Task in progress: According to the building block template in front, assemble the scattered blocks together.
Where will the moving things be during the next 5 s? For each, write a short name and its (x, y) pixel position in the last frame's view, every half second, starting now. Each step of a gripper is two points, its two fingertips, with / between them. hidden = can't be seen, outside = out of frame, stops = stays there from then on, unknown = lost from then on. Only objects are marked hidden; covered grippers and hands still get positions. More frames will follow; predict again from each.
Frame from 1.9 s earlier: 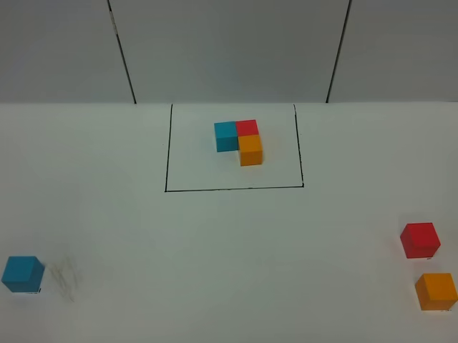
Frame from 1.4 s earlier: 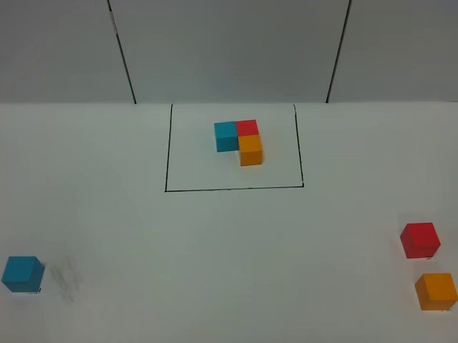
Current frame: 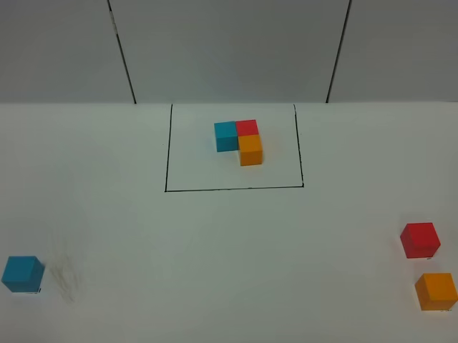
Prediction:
left gripper: outside outside outside outside outside outside (8, 273)/(0, 271) (22, 276)/(1, 275) (22, 274)/(1, 272) (28, 270)/(8, 269) (32, 268)/(12, 268)

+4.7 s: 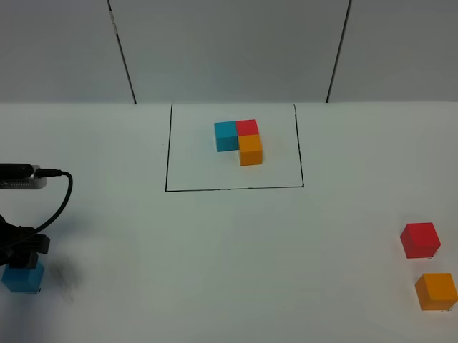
blue cube: (23, 274) (23, 274) (23, 274) (23, 274) (23, 274) (22, 274) (19, 273) (16, 267) (11, 249) (55, 228) (117, 221)
left gripper: (32, 268)/(12, 267) (32, 269)/(12, 268) (37, 279)/(7, 276) (39, 278)/(5, 276) (41, 277)/(3, 276) (38, 277)/(3, 276) (32, 276)/(1, 274) (29, 271)/(0, 268) (21, 253)/(0, 246) (60, 235)/(42, 216) (121, 234)/(115, 209)

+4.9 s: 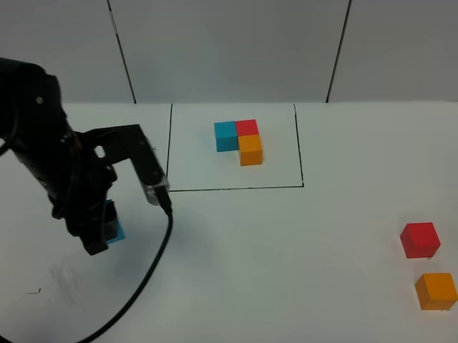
blue cube: (107, 222) (151, 219) (196, 211) (196, 214) (193, 214) (197, 220) (201, 225) stops
left gripper: (111, 235)/(103, 209) (151, 232)/(152, 207) (196, 224)/(195, 200) (198, 225)/(198, 201) (195, 226)/(195, 202) (199, 231)/(199, 208) (203, 236)/(203, 213) (203, 240)/(204, 213) (201, 246)/(205, 219) (190, 229)/(199, 209) (162, 197)/(170, 174)

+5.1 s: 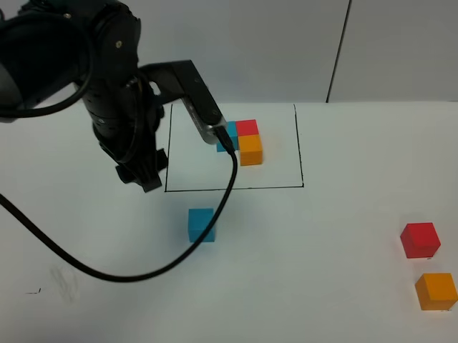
left gripper: (154, 189)/(162, 164) (74, 110)/(43, 112) outside outside outside outside outside outside outside outside outside

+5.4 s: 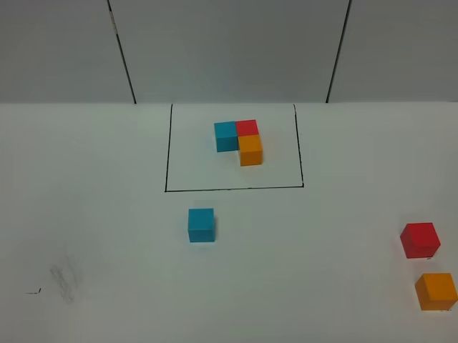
right gripper: outside outside outside outside outside (449, 188)/(457, 181) (441, 195)/(457, 188) (430, 205)/(457, 198) (418, 212)/(457, 206) (411, 220)/(457, 214) (404, 231)/(454, 223)

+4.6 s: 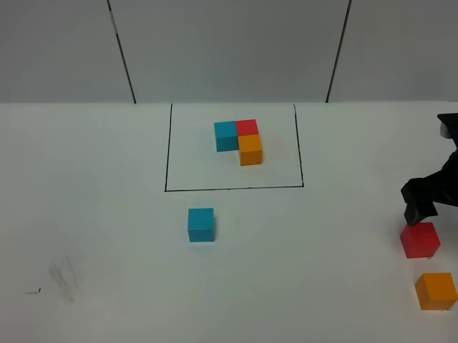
red cube: (420, 240) (420, 240) (420, 240) (420, 240) (420, 240) (420, 240) (420, 240) (420, 240) (418, 238) (398, 215) (330, 207)
right gripper: (410, 223)/(457, 217) (402, 233)/(452, 226) (393, 244)/(447, 235) (391, 246)/(444, 237) (392, 246)/(442, 237) (400, 247)/(438, 239) (407, 247)/(434, 240) (407, 247)/(434, 240) (406, 246)/(433, 238) (385, 224)/(412, 213) (323, 220)/(343, 205)

